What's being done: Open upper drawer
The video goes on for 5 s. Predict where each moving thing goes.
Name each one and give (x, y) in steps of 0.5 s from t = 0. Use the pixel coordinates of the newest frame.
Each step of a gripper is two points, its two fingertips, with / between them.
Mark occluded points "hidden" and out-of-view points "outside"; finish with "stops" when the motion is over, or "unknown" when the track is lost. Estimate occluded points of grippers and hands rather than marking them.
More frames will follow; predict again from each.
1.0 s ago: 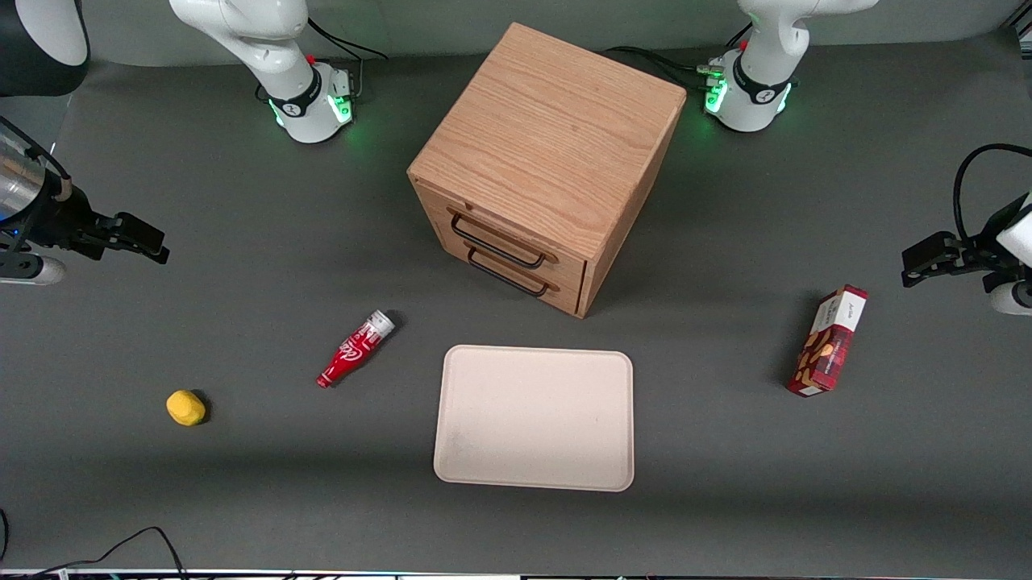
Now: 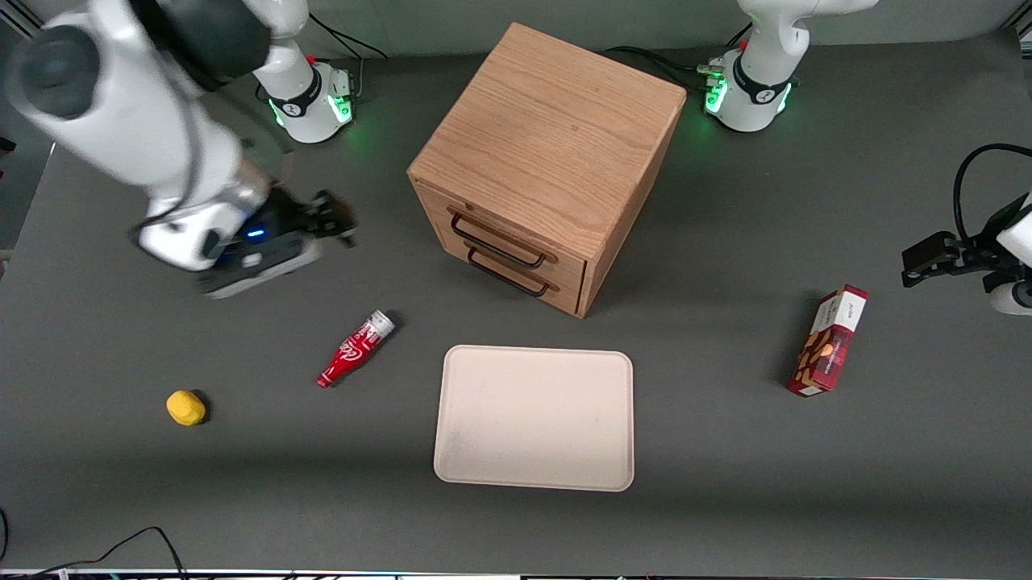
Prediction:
upper wooden drawer with black handle: (540, 172) (540, 172) (540, 172) (540, 172) (535, 180) (506, 223) (477, 266) (455, 300) stops
left gripper: (348, 211)/(355, 242) (410, 208)/(425, 229) (464, 206)/(487, 220) (480, 218)/(502, 232) (478, 234)/(496, 245) (442, 269)/(460, 281) (406, 304)/(423, 317) (368, 330)/(385, 344) (327, 320)/(340, 339) (285, 310)/(296, 334) (255, 303)/(263, 330)

